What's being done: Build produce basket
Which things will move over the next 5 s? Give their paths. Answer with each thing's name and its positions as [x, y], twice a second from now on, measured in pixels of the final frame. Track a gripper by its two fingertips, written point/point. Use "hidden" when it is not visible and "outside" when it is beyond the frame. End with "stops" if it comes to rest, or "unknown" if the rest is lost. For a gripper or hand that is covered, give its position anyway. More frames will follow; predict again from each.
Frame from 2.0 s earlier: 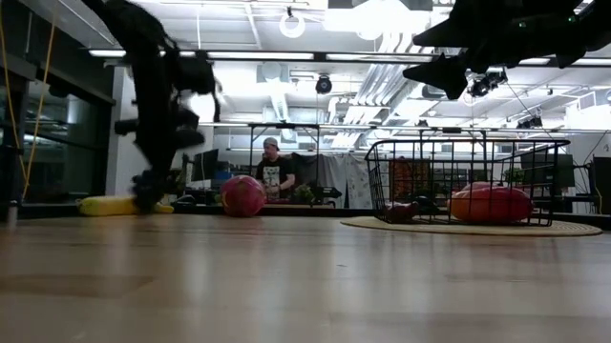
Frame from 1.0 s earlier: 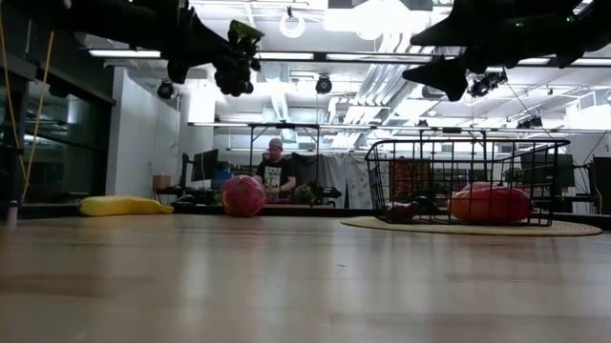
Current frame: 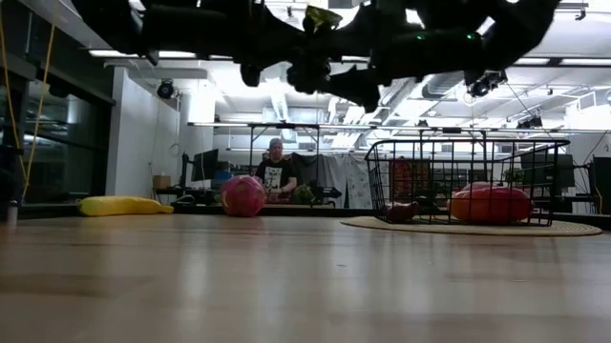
dark grape bunch: [312, 54] [313, 51] [320, 51] [329, 50] [372, 56] [409, 95] [422, 177] [425, 202] stops
robot's left gripper: [315, 34]/[316, 30] [317, 33]/[318, 28] [317, 35]/[319, 19] [297, 32]/[299, 10] [247, 10]/outside [220, 28]/[215, 7] [220, 31]/[216, 9] [220, 32]/[216, 11] [220, 33]/[216, 11] [220, 31]/[214, 7] [220, 28]/[212, 3]
robot's right gripper: [308, 50]/[310, 83] [299, 43]/[301, 78] [300, 50]/[301, 68] [313, 52]/[313, 62] [380, 53]/[382, 59] [412, 108]/[419, 111] [421, 181]/[429, 183] [413, 183]/[432, 186] [397, 92]/[408, 104] [375, 38]/[378, 52] [399, 43]/[394, 66]

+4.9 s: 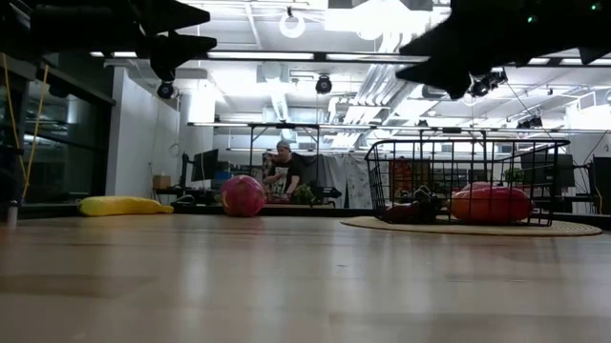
green avocado: hidden hidden hidden hidden hidden hidden hidden hidden [243, 15] [289, 32] [310, 33]
robot's left gripper: [220, 30]/[214, 7] [220, 25]/outside outside [109, 3]/outside outside outside outside [134, 30]/[38, 3] outside [315, 42]/[312, 17] [332, 44]/[334, 24]
robot's right gripper: [398, 51]/[395, 74] [398, 42]/[393, 65] [398, 43]/[393, 66] [398, 49]/[394, 71] [399, 52]/[395, 74] [401, 64]/[397, 83] [401, 65]/[397, 85] [402, 67]/[398, 86] [398, 55]/[395, 77] [355, 54]/[359, 71] [335, 29]/[338, 46]

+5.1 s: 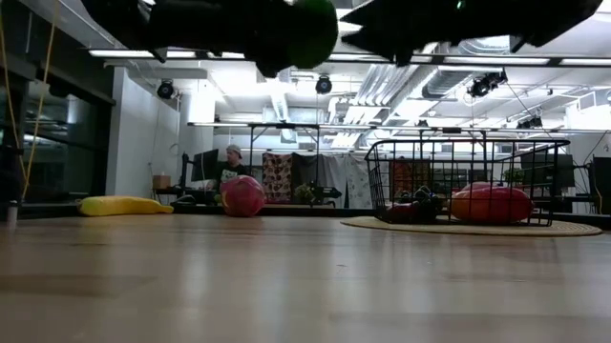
green avocado: [311, 31] [311, 48] [314, 39] [324, 42] [330, 47] [323, 47] [322, 46] [325, 43] [327, 38] [326, 38] [342, 49]
robot's left gripper: [331, 46]/[334, 28] [327, 54]/[333, 43] [330, 47]/[333, 41] [347, 45]/[353, 40] [350, 46]/[355, 41] [342, 48]/[346, 43] [341, 48]/[345, 43] [344, 44]/[348, 44] [345, 38]/[351, 38] [344, 38]/[351, 38] [323, 58]/[330, 63]
robot's right gripper: [339, 15]/[341, 35] [343, 8]/[343, 31] [344, 22]/[343, 37] [337, 33]/[339, 39] [337, 33]/[339, 37] [338, 24]/[341, 34] [334, 24]/[337, 42] [330, 14]/[334, 37] [330, 14]/[334, 36] [330, 20]/[334, 33] [335, 27]/[338, 37]

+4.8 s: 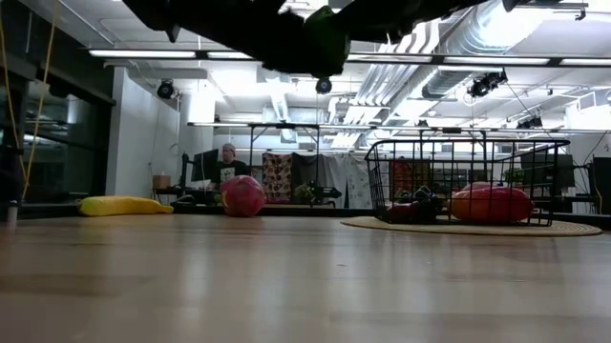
green avocado: [326, 42] [368, 60] [425, 113] [443, 162] [446, 178] [454, 189] [458, 194] stops
robot's left gripper: [332, 57]/[343, 60] [285, 24]/[287, 17] [218, 4]/outside [216, 8]/outside [216, 10]/outside [216, 13]/outside [216, 13]/outside [215, 51]/[209, 21] [83, 118]/[51, 83] outside outside
robot's right gripper: [331, 24]/[335, 34] [368, 36]/[370, 41] [424, 102]/[438, 103] [433, 157]/[452, 160] [433, 165]/[452, 166] [424, 142]/[449, 147] [410, 49]/[411, 78] [413, 41]/[410, 70] [413, 46]/[410, 74] [415, 61]/[413, 87] [416, 62]/[413, 88]

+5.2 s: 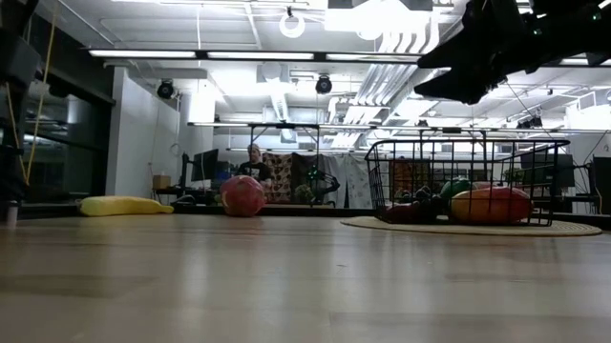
orange fruit: hidden [2, 194] [221, 41] [291, 23] [306, 26] [305, 14] [305, 13] [361, 37] [413, 71] [410, 139] [402, 164]
robot's left gripper: outside [21, 169]/outside [237, 23]/[226, 6] [297, 14]/outside [310, 15]/outside [311, 3]/outside [311, 4]/outside [266, 8]/outside [222, 9]/outside [223, 19]/outside [223, 20]/outside
robot's right gripper: [416, 65]/[414, 90] [417, 67]/[414, 92] [398, 47]/[396, 85] [351, 41]/[352, 67] [310, 26]/[315, 54] [305, 8]/[309, 40] [306, 11]/[309, 37] [362, 46]/[367, 55] [411, 80]/[425, 83] [409, 146]/[424, 150] [397, 164]/[414, 168]

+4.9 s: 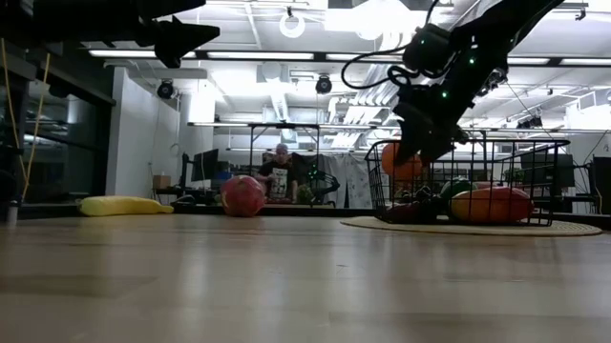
orange fruit: [402, 161] [401, 174] [398, 179] stops
robot's left gripper: [223, 20]/outside [223, 20]/outside [223, 19]/outside [223, 20]/outside [223, 20]/outside [223, 20]/outside [223, 20]/outside [223, 21]/outside [211, 100]/[232, 93] [128, 169]/[155, 183] [128, 159]/[160, 171]
robot's right gripper: [398, 164]/[414, 168] [397, 170]/[415, 175] [388, 180]/[408, 186] [391, 182]/[412, 186] [390, 154]/[414, 161] [407, 64]/[412, 93] [423, 6]/[413, 50] [412, 31]/[405, 70] [412, 34]/[405, 70] [412, 40]/[405, 74] [413, 57]/[407, 86]

